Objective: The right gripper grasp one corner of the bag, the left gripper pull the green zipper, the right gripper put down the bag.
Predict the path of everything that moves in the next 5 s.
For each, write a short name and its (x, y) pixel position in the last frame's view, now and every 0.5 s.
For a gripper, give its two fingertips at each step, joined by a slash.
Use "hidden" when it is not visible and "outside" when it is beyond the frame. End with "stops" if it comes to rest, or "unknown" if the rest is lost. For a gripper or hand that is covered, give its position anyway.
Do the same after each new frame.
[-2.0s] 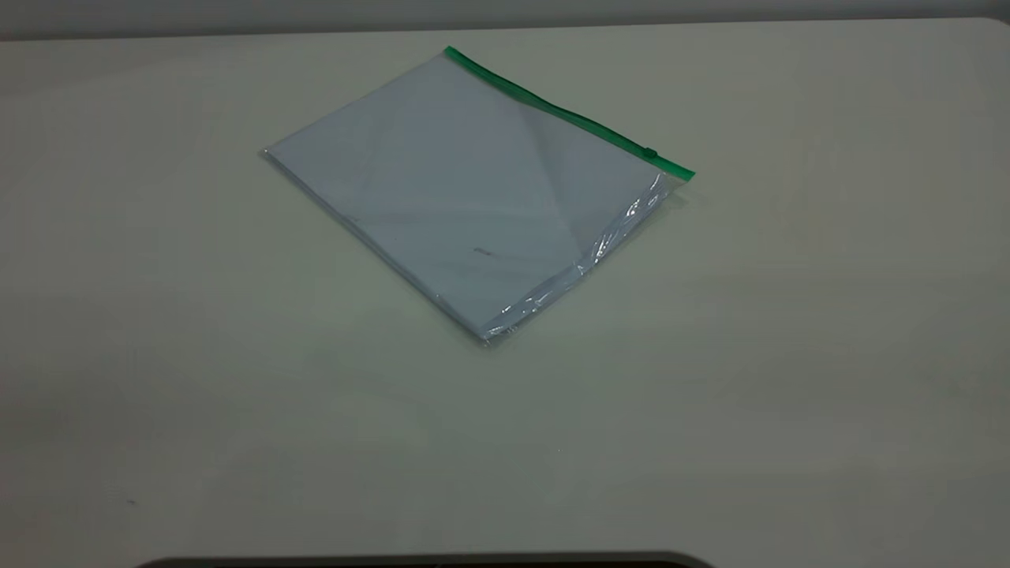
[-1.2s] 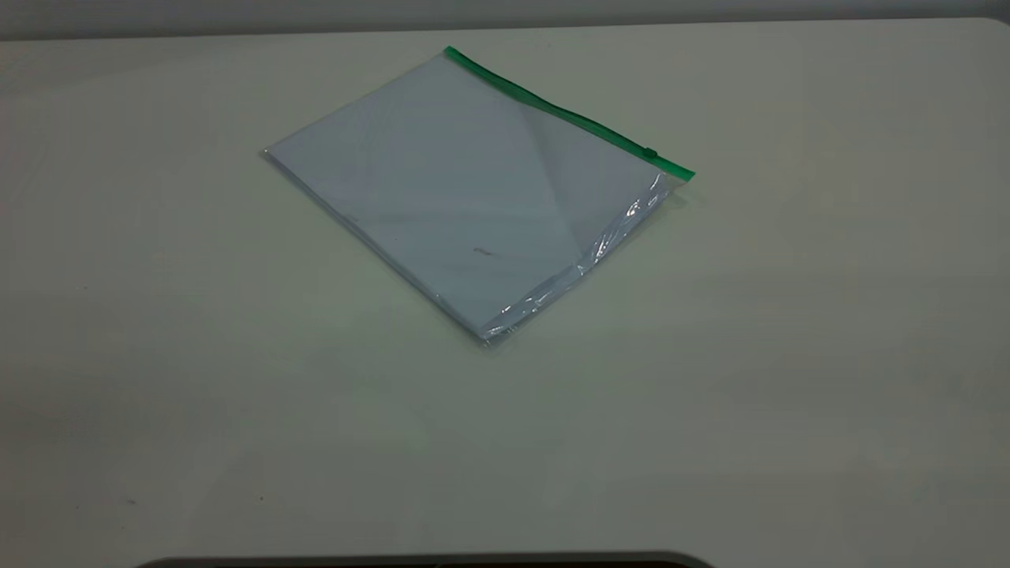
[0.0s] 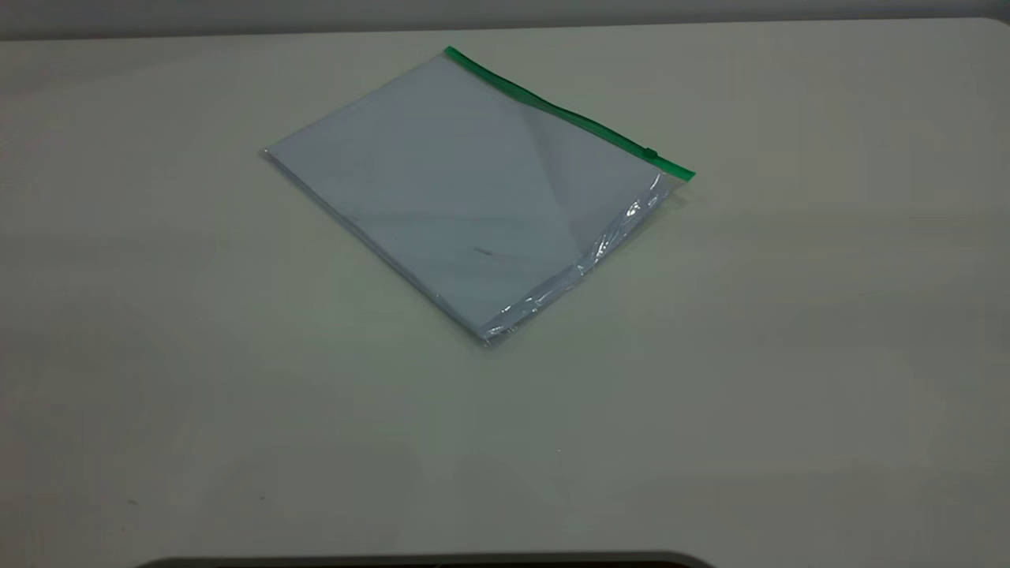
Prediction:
clear document bag with green zipper: (475, 189) (475, 189) (475, 189) (475, 189) (475, 189) (475, 189) (475, 189) (475, 189) (475, 189) (468, 223) (461, 260)
robot's left gripper: outside outside outside outside outside outside outside outside outside outside outside/(250, 7)
robot's right gripper: outside outside (997, 54)/outside (812, 59)/(875, 73) (668, 133)/(716, 148) (670, 160)/(709, 180) (669, 177)/(703, 193) (645, 170)/(674, 190) (616, 175)/(642, 193) (607, 156)/(608, 157) (637, 213)/(638, 213)

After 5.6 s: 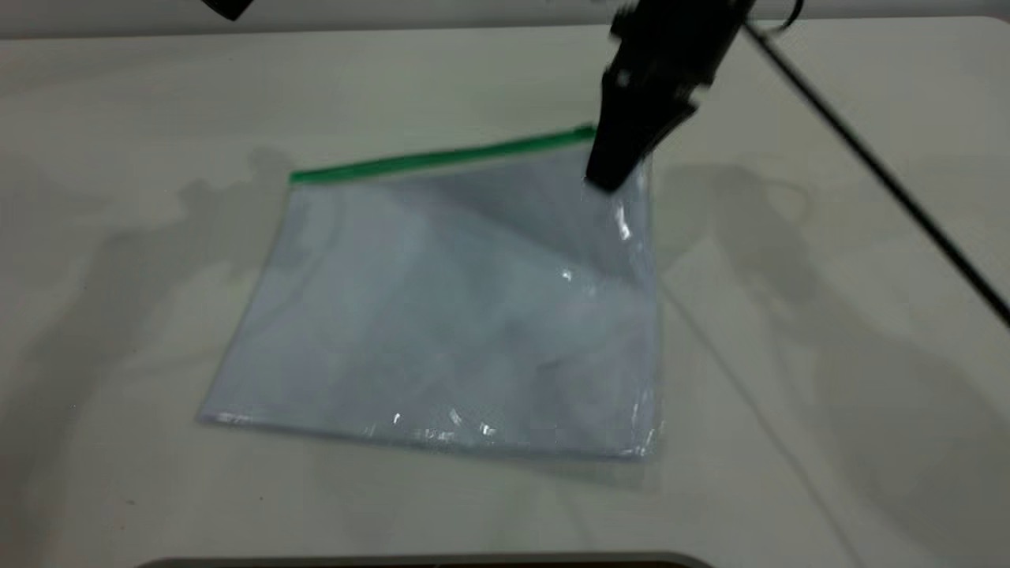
clear document bag with green zipper: (453, 301) (432, 295) (412, 254) (357, 261) (331, 270) (320, 281) (320, 281) (338, 272) (367, 257) (396, 242) (442, 226)
robot's left gripper: outside/(249, 8) outside/(253, 9) outside (349, 11)/(345, 53) (408, 40)/(396, 88) (412, 47)/(397, 95) (397, 75)/(374, 122) (412, 96)/(392, 137) (407, 106)/(398, 125) (418, 96)/(417, 100) (405, 100)/(404, 104)
robot's right gripper: (607, 177)/(609, 176) (569, 168)/(571, 168) (513, 110)/(515, 109) (441, 122)/(443, 120) (407, 136)/(408, 133) (391, 144)/(393, 142) (391, 144)/(393, 142) (390, 145)/(391, 142) (391, 143)/(393, 140) (451, 92)/(452, 91) (562, 24)/(563, 24)

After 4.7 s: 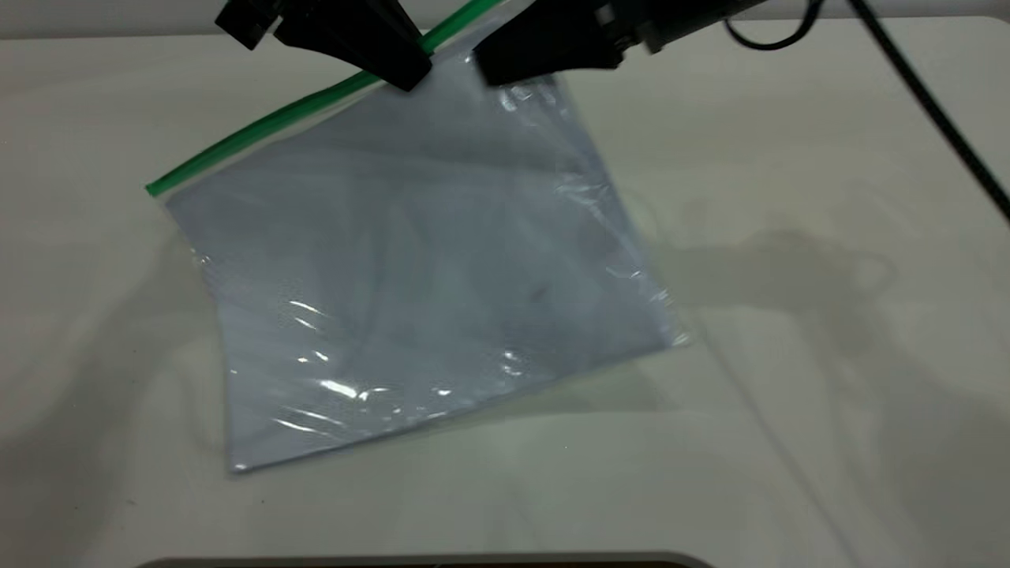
clear document bag with green zipper: (409, 235) (468, 219) (516, 204) (543, 191) (575, 203) (638, 260) stops
robot's left gripper: (425, 86)/(423, 90) (388, 113)/(387, 117) (316, 155)/(315, 159) (280, 168)/(280, 171) (289, 161)/(289, 166) (315, 104)/(335, 135) outside outside outside outside outside
robot's right gripper: (497, 57)/(498, 56) (601, 10)/(601, 10) outside outside outside/(704, 1) outside/(776, 3) outside outside outside outside outside

